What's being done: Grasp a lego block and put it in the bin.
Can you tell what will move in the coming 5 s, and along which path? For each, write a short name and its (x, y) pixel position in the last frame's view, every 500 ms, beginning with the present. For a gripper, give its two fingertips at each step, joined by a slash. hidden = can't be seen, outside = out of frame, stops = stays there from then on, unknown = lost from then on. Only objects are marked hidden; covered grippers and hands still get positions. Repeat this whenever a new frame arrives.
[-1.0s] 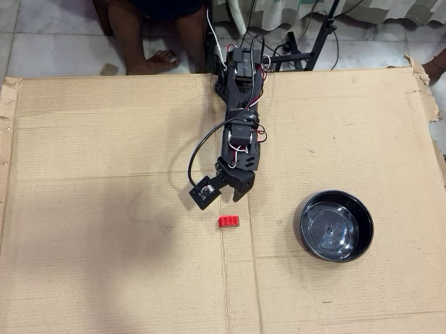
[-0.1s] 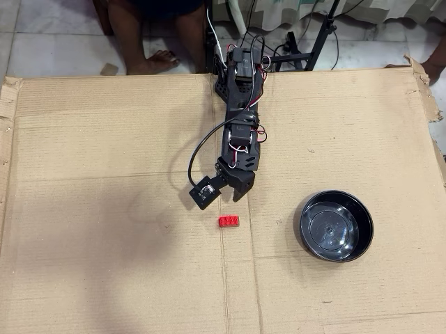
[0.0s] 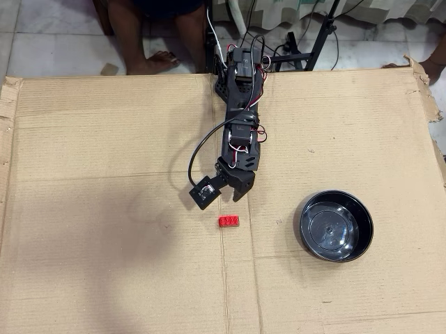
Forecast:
red lego block: (229, 221) (229, 221) (229, 221) (229, 221) (229, 221) (229, 221) (229, 221) (246, 225) (285, 220) (324, 215) (347, 214)
gripper: (235, 201)/(220, 183) (244, 201)/(228, 184) (245, 213)/(232, 194) (236, 231)/(228, 211) (233, 234)/(226, 215) (232, 232)/(226, 214) (230, 229)/(228, 222) (247, 233)/(244, 227) (281, 229)/(276, 224) (334, 220)/(327, 218) (360, 217)/(352, 216)

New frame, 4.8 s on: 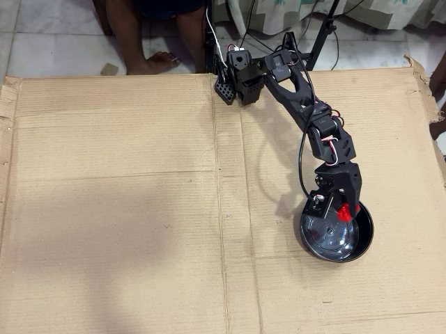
red lego block: (348, 212) (347, 218) (347, 229) (347, 246) stops
gripper: (353, 217)/(345, 215) (361, 217)/(354, 216) (357, 219)/(338, 216) (345, 211)/(325, 208) (289, 189)/(274, 182) (267, 158)/(257, 154) (260, 146)/(260, 146) (256, 153)/(256, 153) (257, 153)/(257, 153) (250, 153)/(250, 153) (248, 150)/(248, 150)

